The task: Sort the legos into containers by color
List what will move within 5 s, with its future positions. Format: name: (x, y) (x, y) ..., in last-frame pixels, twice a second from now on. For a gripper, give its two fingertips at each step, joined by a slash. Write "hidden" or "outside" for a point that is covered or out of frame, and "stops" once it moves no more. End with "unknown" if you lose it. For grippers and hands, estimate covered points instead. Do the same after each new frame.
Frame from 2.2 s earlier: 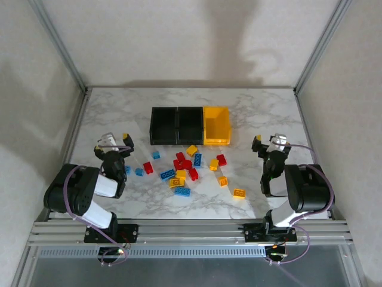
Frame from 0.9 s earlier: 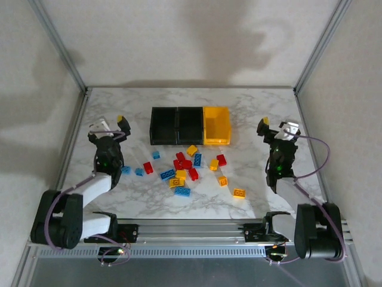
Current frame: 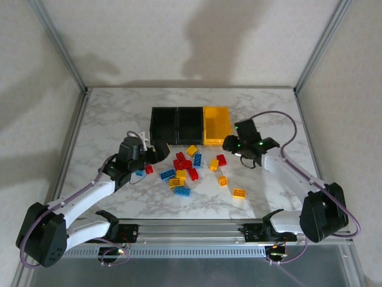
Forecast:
small yellow lego brick: (214, 164) (214, 164) hidden hidden hidden hidden (213, 127) stops
robot's left gripper: (156, 151)/(167, 147) (155, 161)/(167, 157) (154, 164)/(165, 160) (154, 162)/(165, 157) (159, 154)/(170, 148) (159, 154)/(170, 148) (159, 154)/(170, 149) (161, 157)/(173, 152) (180, 175)/(191, 173) (183, 181)/(194, 181) (182, 180)/(194, 180)
robot's right gripper: (227, 145)/(237, 148) (212, 160)/(222, 163) (209, 163)/(215, 165) (207, 144)/(213, 146) (216, 121)/(221, 123) (213, 125)/(219, 127) (212, 124)/(220, 127) (218, 125)/(226, 128) (219, 165)/(229, 167) (217, 178)/(227, 178) (218, 179)/(224, 179)

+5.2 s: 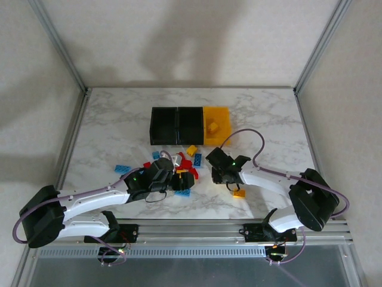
long blue lego brick: (122, 169) hidden hidden hidden hidden hidden (122, 169) (122, 169) (121, 172) (146, 142) (162, 127)
robot's left gripper: (182, 179)/(193, 179) (177, 160)/(188, 158) (174, 154)/(185, 151) (173, 154)/(184, 150) (165, 155)/(176, 151) (126, 161)/(135, 152) (116, 175)/(125, 161) (115, 179)/(124, 165) (118, 174)/(122, 169) (145, 136)/(151, 132) (162, 124)/(168, 122)
robot's right gripper: (217, 177)/(223, 177) (215, 141)/(221, 142) (215, 129)/(220, 130) (212, 128)/(220, 129) (213, 122)/(221, 124) (187, 146)/(195, 145) (170, 164)/(178, 161) (169, 163)/(177, 160) (173, 165)/(181, 162) (178, 165)/(186, 163) (183, 161)/(191, 160)

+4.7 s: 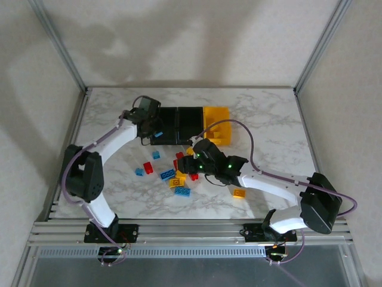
long blue lego brick: (156, 130) (165, 125) (169, 130) stops
robot's left gripper: (154, 131)/(160, 127) (162, 124)/(168, 122) (160, 128)/(168, 125) (152, 129)/(162, 125) (149, 152)/(159, 148) (148, 164)/(159, 160) (148, 166)/(159, 161) (151, 162)/(162, 157) (155, 150)/(164, 144) (154, 148)/(163, 142) (153, 147)/(161, 141)
robot's right gripper: (179, 163)/(187, 162) (184, 160)/(192, 159) (186, 158)/(195, 158) (190, 157)/(199, 157) (191, 162)/(201, 162) (191, 174)/(202, 173) (190, 175)/(199, 174) (189, 165)/(196, 165) (188, 132)/(194, 133) (185, 129)/(191, 129) (184, 130)/(192, 130)

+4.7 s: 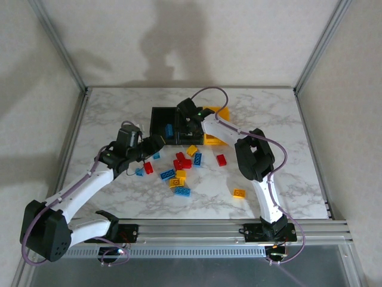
small red lego brick: (221, 160) hidden hidden hidden hidden (221, 161) hidden hidden hidden (185, 125) (185, 126)
robot's left gripper: (154, 147)/(162, 142) (152, 149)/(160, 143) (159, 155)/(168, 151) (178, 164)/(187, 161) (180, 166)/(190, 163) (180, 165)/(189, 163) (173, 159)/(182, 156) (159, 151)/(167, 146) (154, 153)/(163, 148) stops
robot's right gripper: (184, 131)/(192, 131) (184, 129)/(193, 129) (203, 139)/(214, 139) (219, 159)/(231, 159) (219, 160)/(228, 161) (220, 160)/(225, 160) (206, 141)/(212, 141) (183, 126)/(189, 126) (181, 120)/(187, 121) (184, 120)/(192, 121) (185, 122)/(193, 123)

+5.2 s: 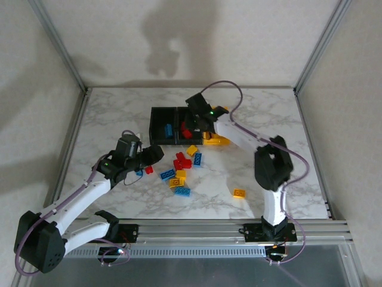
small yellow lego brick: (239, 193) (239, 193) (239, 193) hidden hidden hidden hidden (218, 124) hidden hidden (220, 126)
robot's left gripper: (152, 157)/(161, 152) (167, 166)/(178, 163) (179, 174)/(190, 174) (181, 175)/(192, 175) (179, 170)/(190, 169) (171, 160)/(183, 157) (169, 158)/(180, 154) (168, 157)/(179, 153) (158, 157)/(169, 152) (152, 161)/(163, 155) (148, 166)/(158, 160)
robot's right gripper: (189, 124)/(198, 125) (213, 157)/(226, 159) (231, 184)/(247, 189) (234, 192)/(246, 195) (227, 171)/(236, 173) (218, 134)/(227, 136) (216, 123)/(224, 125) (214, 119)/(224, 122) (206, 125)/(217, 126) (209, 154)/(220, 154) (216, 162)/(227, 163)

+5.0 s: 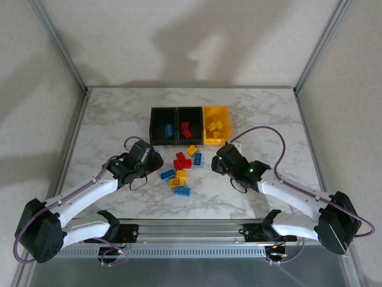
robot's left gripper: (148, 166)/(158, 160) (144, 171)/(155, 165) (144, 170)/(155, 165) (145, 166)/(154, 162) (149, 159)/(155, 157) (167, 136)/(173, 133) (186, 126)/(192, 125) (189, 126)/(195, 125) (187, 126)/(196, 124) (178, 129)/(188, 127) (159, 158)/(171, 156)
robot's right gripper: (216, 162)/(227, 163) (215, 162)/(226, 164) (215, 163)/(226, 165) (216, 163)/(226, 165) (216, 162)/(227, 165) (220, 164)/(230, 166) (221, 164)/(231, 167) (223, 165)/(233, 168) (224, 166)/(234, 169) (219, 162)/(231, 165) (205, 164)/(217, 166)

